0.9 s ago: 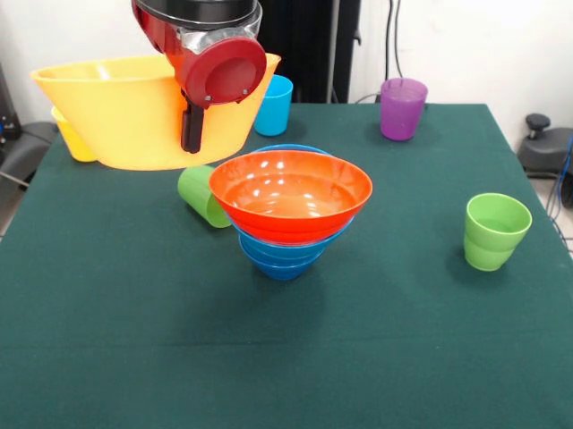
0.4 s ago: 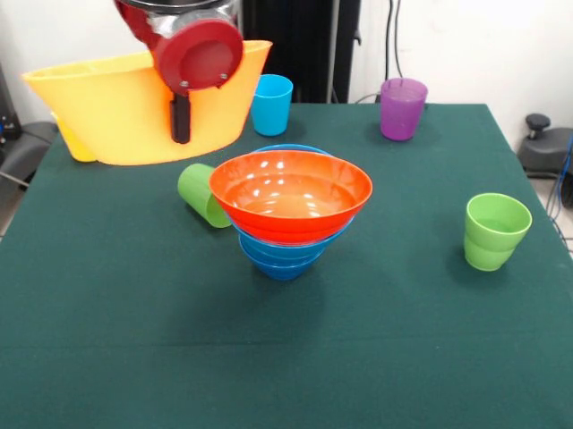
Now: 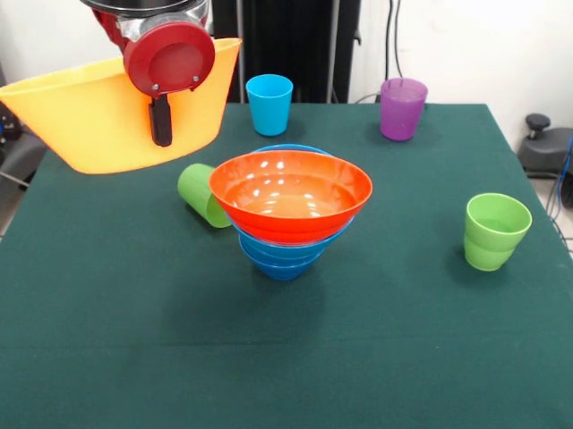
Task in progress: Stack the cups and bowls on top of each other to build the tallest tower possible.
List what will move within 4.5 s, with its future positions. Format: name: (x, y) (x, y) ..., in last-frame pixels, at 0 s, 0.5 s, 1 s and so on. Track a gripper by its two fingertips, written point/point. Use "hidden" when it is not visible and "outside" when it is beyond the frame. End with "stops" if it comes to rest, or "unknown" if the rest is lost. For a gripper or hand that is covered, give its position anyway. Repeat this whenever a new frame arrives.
large orange bowl: (123, 107) (131, 111) (130, 116) (139, 120) (162, 130) (176, 138) (190, 138) (218, 154) (263, 202) (330, 237)
red bowl: (290, 197) (290, 197) (290, 197) (290, 197) (290, 197) (290, 197) (290, 197) (290, 197) (293, 200) (316, 275)
gripper: (158, 141)/(158, 141) (163, 146)/(163, 146) (170, 149)/(170, 149) (181, 154)/(181, 154) (208, 164)/(208, 164) (231, 168)/(231, 168) (248, 167)/(248, 167) (287, 184)/(287, 184) (347, 242)/(347, 242) (423, 267)/(423, 267)

